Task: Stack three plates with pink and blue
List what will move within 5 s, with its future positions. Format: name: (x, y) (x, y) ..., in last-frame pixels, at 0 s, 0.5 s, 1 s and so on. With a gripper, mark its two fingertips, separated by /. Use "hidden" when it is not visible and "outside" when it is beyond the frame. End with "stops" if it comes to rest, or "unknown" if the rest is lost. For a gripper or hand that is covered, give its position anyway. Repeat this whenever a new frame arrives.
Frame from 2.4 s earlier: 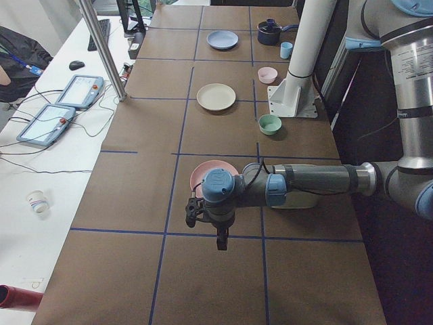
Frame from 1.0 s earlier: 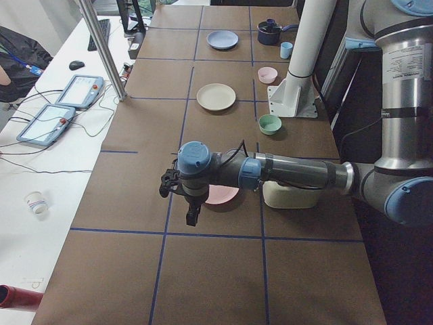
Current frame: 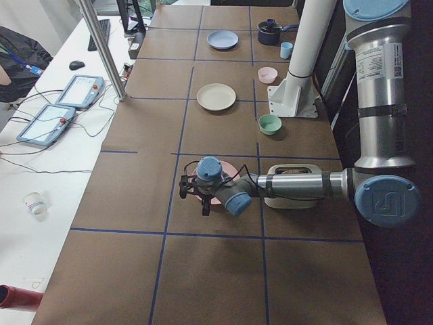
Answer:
pink plate: (215, 182) (215, 182) (215, 181) (215, 179) (214, 174) (211, 148) (209, 122) (207, 97) (215, 96) stops
robot's left gripper: (206, 211)/(207, 192) (212, 213)/(213, 194) (214, 212)/(214, 193) (214, 206)/(214, 198) (214, 196)/(214, 195) (205, 158)/(205, 157) (205, 126)/(205, 125) (213, 112)/(213, 111) (220, 106)/(220, 105) (220, 112)/(218, 101) (213, 124)/(216, 111)

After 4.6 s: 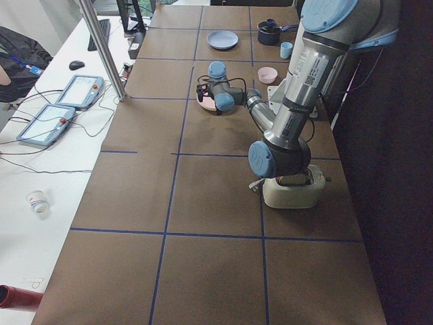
robot's left gripper: (219, 114)/(218, 102) (213, 127)/(217, 114) (208, 165)/(216, 149) (215, 213)/(221, 191) (228, 226)/(230, 202) stops
robot's right gripper: (225, 7)/(223, 3) (225, 8)/(223, 3) (225, 8)/(223, 3) (225, 8)/(223, 3) (226, 11)/(224, 8) (223, 22)/(223, 18) (223, 30)/(223, 26) (223, 33)/(223, 29) (223, 34)/(223, 31) (224, 36)/(224, 34) (223, 35)/(223, 35)

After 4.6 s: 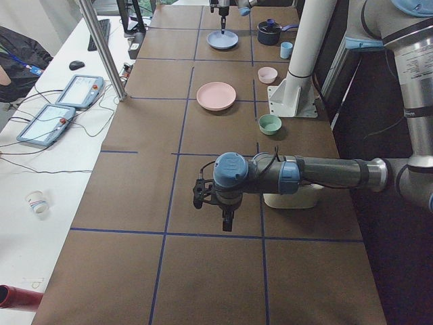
blue plate: (223, 39) (218, 38) (213, 37) (211, 42) (209, 61) (207, 81) (209, 87) (211, 88) (214, 89) (216, 94) (216, 95)
robot's right gripper: (224, 36)/(224, 35) (223, 35)/(223, 35) (217, 33)/(217, 33) (205, 43)/(205, 43) (205, 64)/(205, 64) (211, 77)/(211, 77) (214, 80)/(214, 80) (217, 81)/(217, 81) (219, 81)/(219, 81) (220, 80)/(222, 78) (211, 67)/(211, 63)

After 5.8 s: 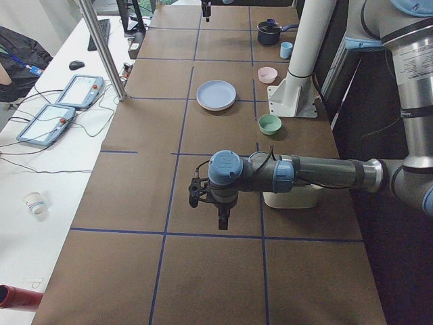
robot's left gripper: (224, 224)/(226, 200) (225, 227)/(227, 203) (228, 235)/(229, 210) stops
robot's right gripper: (209, 22)/(206, 17) (215, 2)/outside outside (219, 1)/outside (219, 2)/outside stops

